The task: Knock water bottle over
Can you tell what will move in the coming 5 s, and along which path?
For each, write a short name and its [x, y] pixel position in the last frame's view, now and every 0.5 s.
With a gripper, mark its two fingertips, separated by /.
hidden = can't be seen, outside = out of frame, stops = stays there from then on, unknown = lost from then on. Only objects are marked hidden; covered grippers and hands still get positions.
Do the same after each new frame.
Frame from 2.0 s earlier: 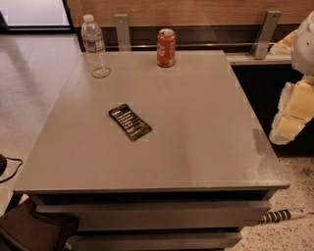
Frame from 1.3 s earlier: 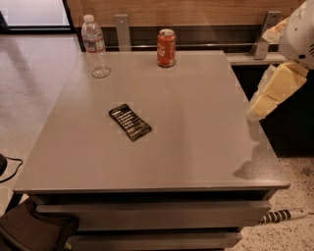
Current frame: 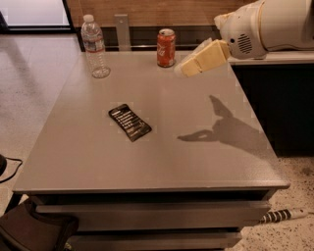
robot gripper with yellow fingers: [177, 72]/[215, 19] [169, 71]/[209, 19] [154, 67]/[197, 18] [133, 63]/[179, 21] [113, 58]/[161, 22] [92, 51]/[140, 18] [92, 53]/[139, 23] [90, 55]/[135, 29] [87, 58]/[132, 36] [83, 58]/[126, 37] [79, 57]/[121, 37]

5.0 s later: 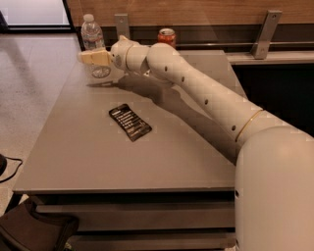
clear plastic water bottle: [95, 47] [95, 47] [94, 47] [92, 48] [91, 46] [90, 43] [88, 37] [94, 36] [100, 37] [102, 43] [103, 50]
robot gripper with yellow fingers: [79, 57]/[121, 37] [80, 54]/[106, 41] [84, 50]/[98, 43] [82, 51]/[96, 44] [81, 50]/[95, 43] [80, 47]/[93, 40] [78, 42]/[91, 35] [85, 42]/[97, 35] [91, 44]/[102, 36] [94, 50]/[104, 41] [95, 57]/[104, 47]

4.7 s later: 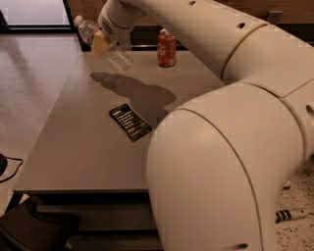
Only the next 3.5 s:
clear plastic water bottle: [103, 45] [103, 53] [104, 60] [103, 68] [99, 75] [96, 79] stops
robot gripper with yellow fingers: [95, 51]/[104, 42] [95, 59]/[104, 49] [95, 67]/[103, 56] [95, 74]/[102, 63] [91, 82]/[97, 69] [87, 87]/[93, 73] [87, 86]/[93, 73] [86, 89]/[93, 70]

